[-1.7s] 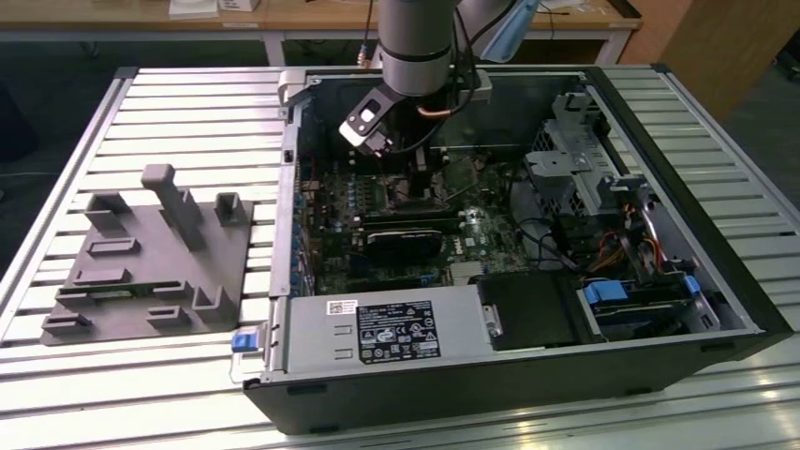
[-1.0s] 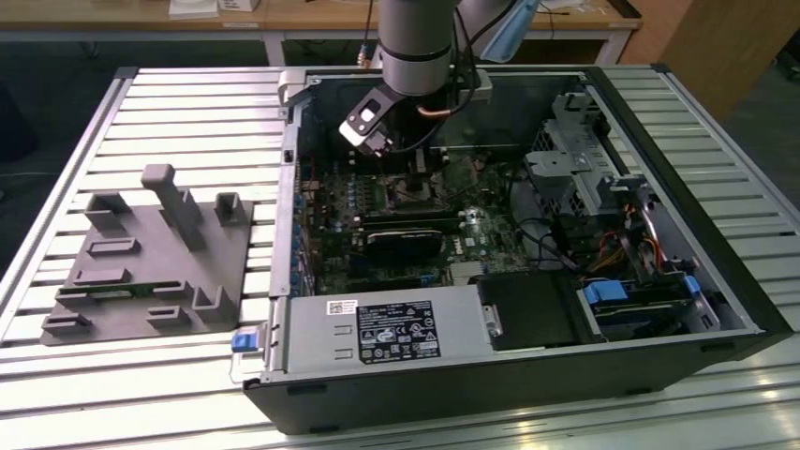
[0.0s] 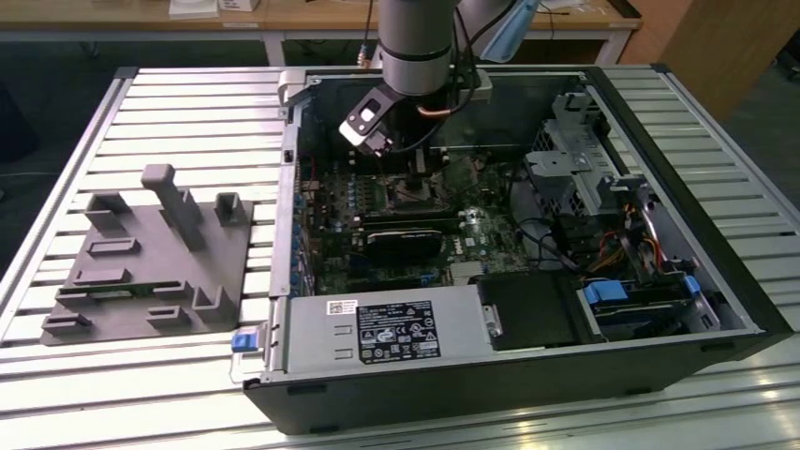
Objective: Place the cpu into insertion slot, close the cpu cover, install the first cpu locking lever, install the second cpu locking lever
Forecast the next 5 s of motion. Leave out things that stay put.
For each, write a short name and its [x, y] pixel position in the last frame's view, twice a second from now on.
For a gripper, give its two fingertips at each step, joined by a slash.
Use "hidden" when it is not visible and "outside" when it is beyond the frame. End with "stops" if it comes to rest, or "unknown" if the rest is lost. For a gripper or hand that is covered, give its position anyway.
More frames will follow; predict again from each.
gripper: [416, 196]/[416, 195] [415, 197]/[415, 197] [415, 198]/[415, 197] [415, 199]/[415, 199] [415, 199]/[415, 199] [415, 196]/[415, 196] [416, 188]/[416, 188] [417, 180]/[417, 180] stops

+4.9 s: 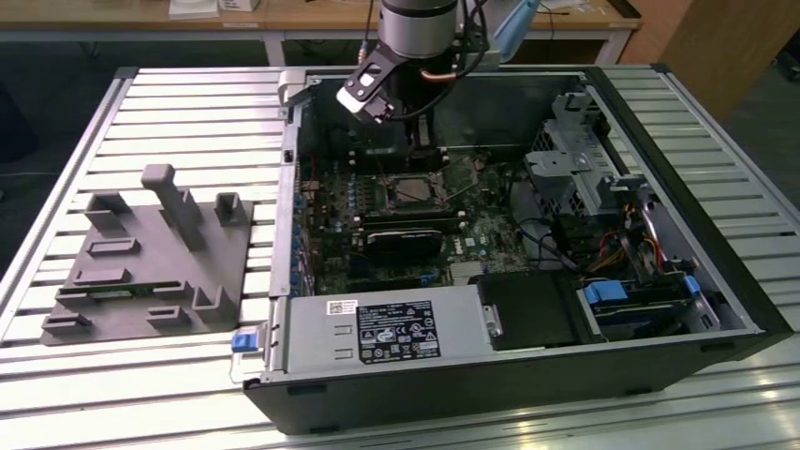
gripper: [418, 175]/[418, 175] [418, 175]/[418, 174] [418, 175]/[418, 174] [422, 174]/[422, 174] [427, 174]/[427, 174] [432, 174]/[432, 173] [437, 173]/[437, 173] [443, 173]/[443, 173] [449, 172]/[449, 172] [456, 172]/[456, 172] [465, 171]/[465, 171]

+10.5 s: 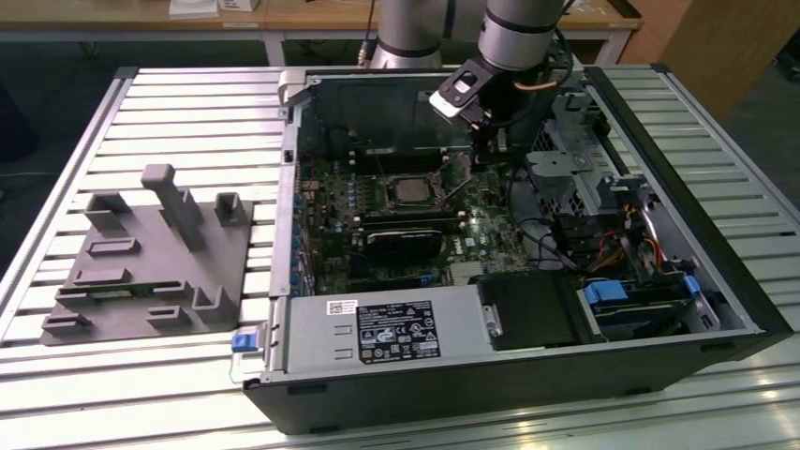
metal cpu socket cover: [455, 175] [451, 174] [442, 172] [431, 176] [417, 187] stops
gripper: [475, 178]/[475, 178] [468, 179]/[468, 178] [454, 179]/[454, 179] [444, 180]/[444, 180] [444, 180]/[443, 180] [437, 181]/[437, 181] [428, 184]/[428, 184] [421, 189]/[421, 189] [416, 192]/[416, 191] stops

